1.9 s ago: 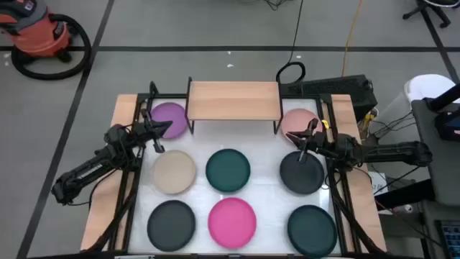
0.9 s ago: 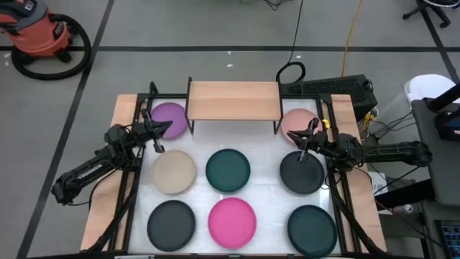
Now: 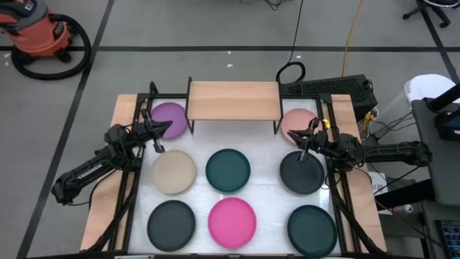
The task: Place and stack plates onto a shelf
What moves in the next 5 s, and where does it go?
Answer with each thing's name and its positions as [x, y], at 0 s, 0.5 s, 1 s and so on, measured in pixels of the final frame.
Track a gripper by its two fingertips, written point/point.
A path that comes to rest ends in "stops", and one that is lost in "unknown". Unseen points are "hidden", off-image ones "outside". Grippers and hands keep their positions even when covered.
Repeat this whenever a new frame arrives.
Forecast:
robot's right gripper: [286, 134]/[287, 132] [292, 126]/[293, 125] [290, 126]/[291, 124] [282, 129]/[282, 128] [281, 130]/[281, 128] [281, 130]/[281, 128] stops

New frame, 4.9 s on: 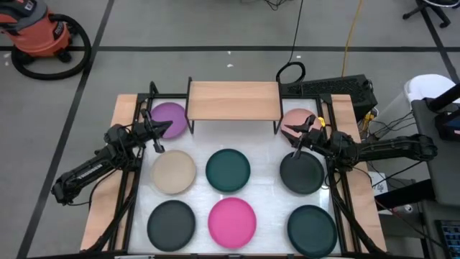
light pink plate: [301, 126] [301, 126] [301, 126] [301, 126] [301, 126] [301, 126] [301, 126] [301, 126] [301, 126] [301, 125] [292, 117]
robot's right gripper: [281, 130]/[283, 125] [281, 130]/[283, 125] [280, 131]/[282, 126] [280, 131]/[282, 126] [275, 138]/[276, 132] [275, 137]/[277, 132] [275, 143]/[277, 138] [287, 143]/[290, 140] [289, 142]/[293, 139] [289, 140]/[289, 140] [295, 118]/[295, 118]

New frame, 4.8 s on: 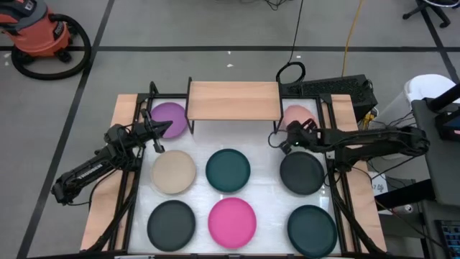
light pink plate: [300, 123] [281, 108] [262, 94] [258, 92] [258, 95] stops
robot's left gripper: [173, 122]/[173, 123] [173, 122]/[173, 123] [173, 122]/[173, 123] [173, 122]/[173, 123] [173, 122]/[173, 123] [173, 122]/[173, 123] [173, 122]/[173, 123] [172, 121]/[172, 122] [159, 115]/[159, 116] [160, 110]/[160, 110] [180, 127]/[180, 127]
robot's right gripper: [288, 130]/[288, 130] [283, 102]/[283, 102] [253, 108]/[253, 108] [247, 114]/[247, 113] [238, 118]/[240, 113] [247, 138]/[248, 133] [255, 150]/[255, 144] stops

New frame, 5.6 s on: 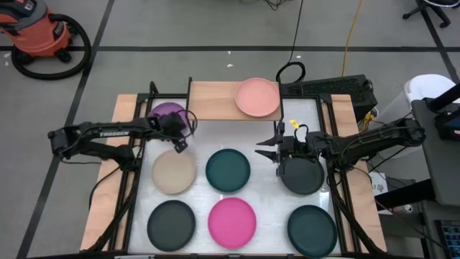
purple plate: [167, 120] [167, 119] [165, 114] [177, 88] [224, 81] [253, 95] stops
robot's left gripper: [182, 133]/[182, 134] [176, 129]/[180, 132] [177, 125]/[177, 125] [183, 93]/[183, 93] [230, 109]/[230, 110] [249, 116]/[248, 118] [246, 108]/[246, 113] [244, 98]/[245, 111] [214, 101]/[218, 117] [193, 115]/[197, 129] [193, 117]/[197, 130]
robot's right gripper: [255, 150]/[255, 145] [255, 150]/[255, 145] [256, 150]/[256, 145] [256, 150]/[257, 145] [268, 152]/[268, 146] [274, 152]/[274, 146] [274, 153]/[274, 147] [273, 154]/[273, 148] [272, 155]/[272, 149] [269, 153]/[269, 148] [260, 164]/[261, 159]

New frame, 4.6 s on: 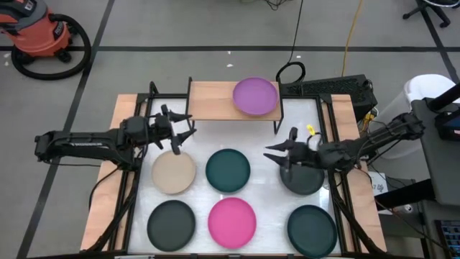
dark gray plate: [302, 173] [302, 173] [302, 173] [302, 173] [299, 173] [298, 172] [301, 171] [301, 171] [300, 169] [298, 166] [290, 164]
robot's right gripper: [264, 154]/[265, 148] [261, 169]/[262, 164] [279, 184]/[280, 180] [285, 181]/[287, 178] [284, 183]/[286, 180] [270, 185]/[272, 182] [273, 184]/[275, 180] [276, 182]/[278, 179] [281, 178]/[283, 174] [281, 183]/[284, 180] [282, 178]/[282, 178]

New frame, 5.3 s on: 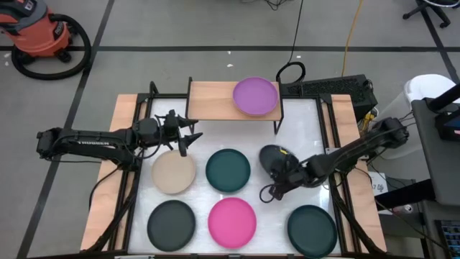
dark gray plate: [280, 164] [268, 112] [262, 101] [257, 93] stops
robot's left gripper: [199, 121]/[203, 133] [199, 121]/[203, 133] [199, 120]/[203, 132] [199, 120]/[203, 132] [199, 120]/[203, 132] [199, 123]/[203, 135] [191, 144]/[191, 159] [183, 190]/[178, 203] [193, 201]/[185, 214] [192, 204]/[187, 212] [190, 206]/[190, 206]
robot's right gripper: [270, 177]/[270, 177] [262, 130]/[262, 130] [252, 97]/[252, 97] [248, 107]/[248, 107] [247, 109]/[248, 106] [254, 109]/[258, 103] [257, 129]/[259, 122] [255, 136]/[257, 128] [254, 138]/[256, 130] [253, 142]/[255, 134] [253, 142]/[255, 134]

